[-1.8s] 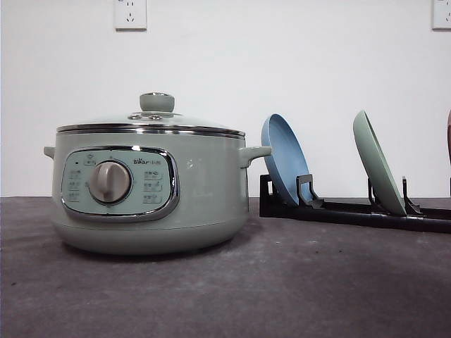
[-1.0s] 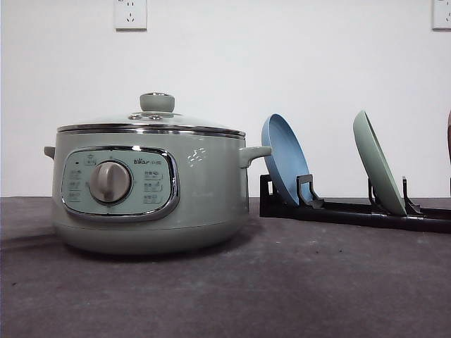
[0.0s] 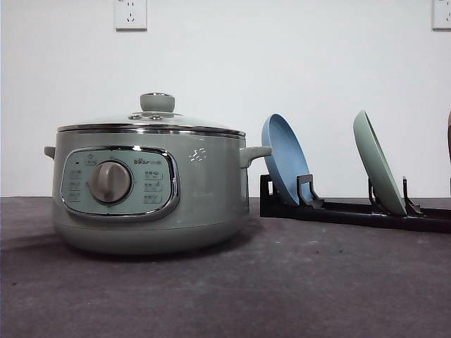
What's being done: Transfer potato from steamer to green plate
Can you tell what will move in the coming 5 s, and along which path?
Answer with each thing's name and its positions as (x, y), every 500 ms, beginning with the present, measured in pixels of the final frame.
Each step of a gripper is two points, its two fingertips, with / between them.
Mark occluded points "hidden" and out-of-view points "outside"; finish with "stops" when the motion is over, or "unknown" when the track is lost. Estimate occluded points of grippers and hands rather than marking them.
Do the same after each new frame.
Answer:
green plate: (379, 163) (379, 163) (379, 163) (379, 163) (379, 163) (379, 163) (380, 164) (359, 96) (382, 109) (405, 122) (417, 153)
robot's right gripper: outside outside outside/(404, 14) (339, 32)/(372, 54) (332, 97)/(359, 112) (340, 104)/(362, 114) (347, 125)/(347, 125) (337, 56)/(337, 56) outside (366, 15)/(366, 15) (352, 125)/(352, 125)

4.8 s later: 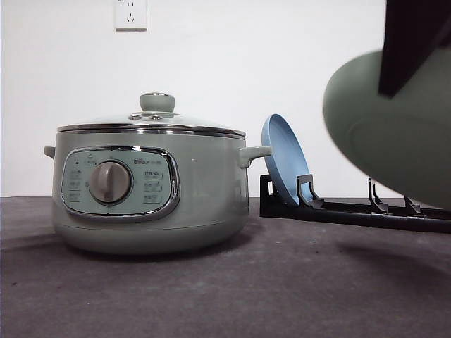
green plate: (419, 130) (413, 188) (406, 246) (402, 280) stops
robot's left gripper: outside outside (78, 1)/outside (77, 2)/outside (77, 2)/outside (75, 6)/outside (84, 28)/outside (114, 50)/(154, 21) (155, 85)/(190, 72) (166, 120)/(200, 113) (169, 130)/(199, 124)
robot's right gripper: (376, 87)/(376, 87) (332, 202)/(332, 202) (339, 280)/(339, 280) (308, 270)/(346, 248) (317, 56)/(355, 79) outside outside outside stops

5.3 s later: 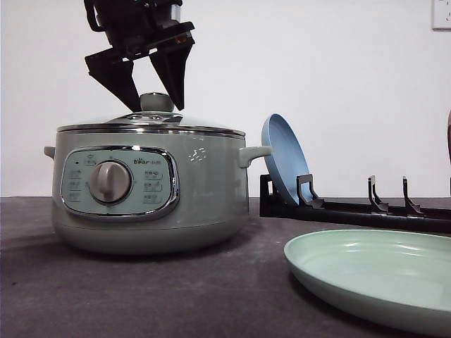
glass steamer lid: (151, 119) (151, 118) (149, 113) (144, 80) (115, 63) (72, 63) (24, 67) (12, 68) stops
robot's left gripper: (170, 130)/(196, 125) (177, 128)/(189, 126) (181, 124)/(182, 124) (175, 76)/(175, 76) (155, 62)/(156, 61) (83, 64)/(84, 64) (38, 66)/(39, 66) (33, 67)/(34, 67) stops
robot's right gripper: outside outside outside outside outside outside outside outside/(329, 27) (173, 75)/(201, 92) (124, 146)/(158, 153) (123, 173)/(156, 175)

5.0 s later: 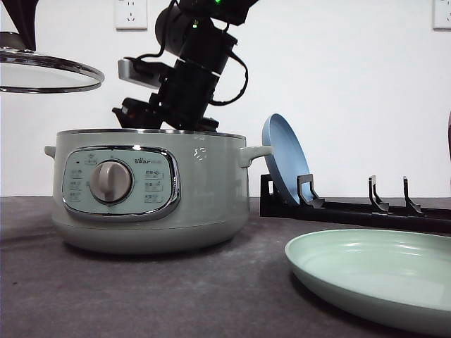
orange-brown potato: hidden hidden (173, 95) hidden hidden (413, 99) (413, 155) (412, 212) (412, 258) stops
robot's right gripper: (123, 173)/(156, 175) (136, 194)/(148, 194) (149, 110)/(160, 113) outside outside (372, 126)/(388, 132) (389, 232)/(409, 237) (379, 260)/(399, 264) (363, 248)/(415, 258) (361, 13)/(416, 45) outside

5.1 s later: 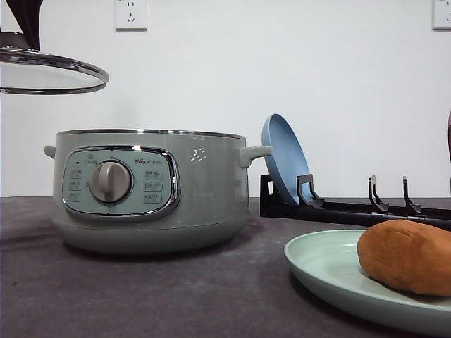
glass steamer lid: (14, 68) (23, 67) (81, 63) (115, 65) (137, 73) (143, 90) (154, 117) stops
robot's left gripper: (37, 67)/(38, 67) (47, 67)/(48, 67) (108, 63)/(109, 62) (156, 55)/(156, 55) (169, 71)/(170, 70) (173, 96)/(174, 96) (183, 119)/(184, 118) (180, 122)/(180, 122) stops

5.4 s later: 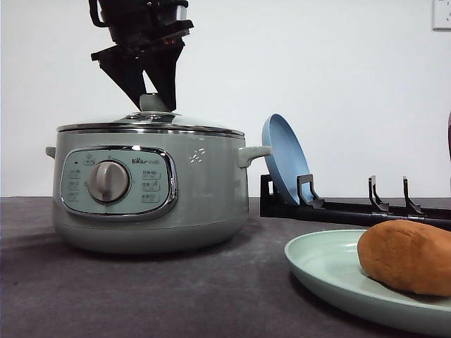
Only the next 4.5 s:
robot's left gripper: (182, 127)/(183, 127) (171, 130)/(203, 122) (148, 68)/(183, 53) outside outside outside outside outside outside outside

